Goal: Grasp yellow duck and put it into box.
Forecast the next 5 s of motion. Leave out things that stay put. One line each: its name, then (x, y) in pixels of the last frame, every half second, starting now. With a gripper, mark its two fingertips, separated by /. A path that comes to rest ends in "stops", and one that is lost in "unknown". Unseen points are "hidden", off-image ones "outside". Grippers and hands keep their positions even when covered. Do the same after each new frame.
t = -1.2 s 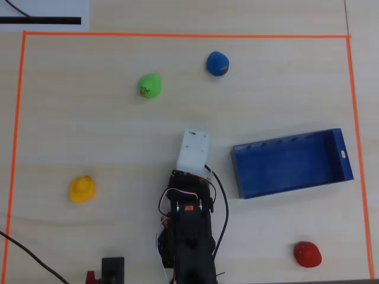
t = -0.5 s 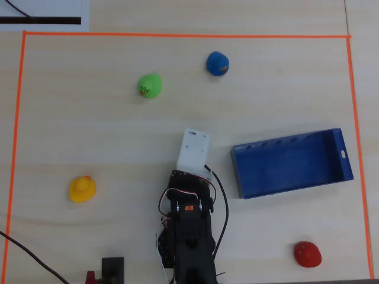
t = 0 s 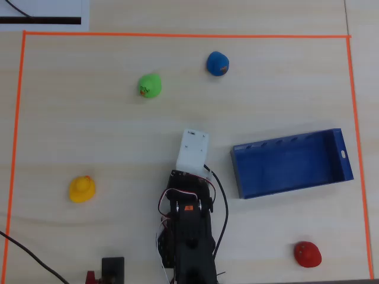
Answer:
gripper: (185, 175)/(185, 175) (185, 175)/(185, 175) (185, 172)/(160, 166) (174, 163)/(133, 152) (124, 187)/(80, 186) (110, 187)/(68, 184) (114, 189)/(72, 183) (105, 195)/(64, 189) (103, 197)/(62, 190) (100, 196)/(60, 189) (96, 192)/(90, 190)

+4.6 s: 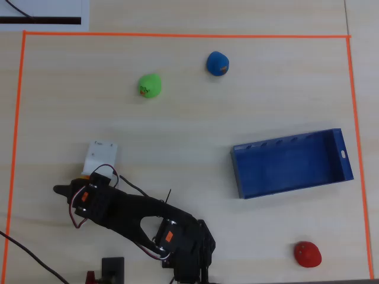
yellow rubber duck: (82, 188) hidden hidden (208, 109) (266, 133) (300, 151) (306, 162) (315, 172) stops
gripper: (99, 195)/(61, 189) (97, 191)/(91, 190) (111, 177)/(106, 175) (210, 115)/(207, 112) (299, 141)/(297, 137) (301, 159)/(299, 155) (303, 162)/(290, 144) (251, 122)/(251, 122) (184, 159)/(184, 159) (184, 174)/(184, 174) (184, 175)/(184, 175)

